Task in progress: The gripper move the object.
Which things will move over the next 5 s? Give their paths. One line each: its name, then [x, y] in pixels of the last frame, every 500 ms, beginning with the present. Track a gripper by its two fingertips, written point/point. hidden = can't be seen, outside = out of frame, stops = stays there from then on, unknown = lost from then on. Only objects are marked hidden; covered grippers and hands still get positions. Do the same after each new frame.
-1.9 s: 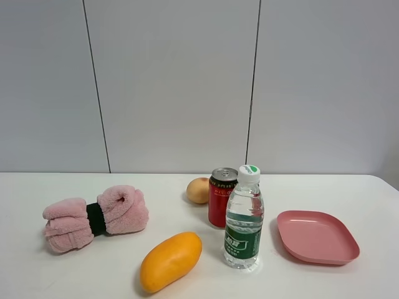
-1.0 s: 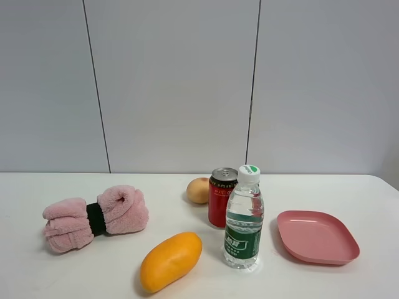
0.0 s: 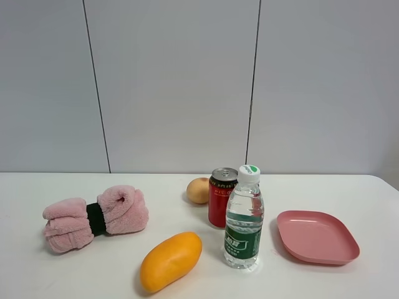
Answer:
rolled pink towel with black band: [96, 218] [96, 218] [96, 218] [96, 218] [96, 218] [96, 217] [95, 213] [94, 209] [162, 95] [309, 66] [351, 126]
black robot gripper: outside [5, 143]/[6, 138] [42, 120]/[44, 114] [75, 157]/[78, 152] [88, 186]/[86, 182] [104, 212]/[96, 204] [110, 229]/[99, 220] [109, 221]/[97, 215] [176, 107]/[164, 104] [324, 71]/[307, 70] [383, 131]/[352, 132]

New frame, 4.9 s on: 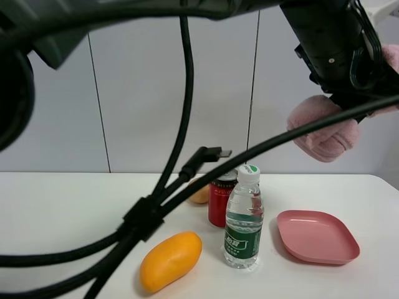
rolled pink towel with black band: [353, 107] [343, 185] [337, 209] [336, 211] [352, 216] [360, 219] stops
pink square plate: [317, 237] [317, 237] [317, 237] [317, 237] [325, 236] [329, 235] stops
black robot gripper: [382, 112]/[354, 115] [386, 191]/[343, 186] [379, 213]/[337, 205] [377, 201]/[314, 179] [340, 166]/[287, 133] [303, 83]/[252, 49] outside outside outside outside outside

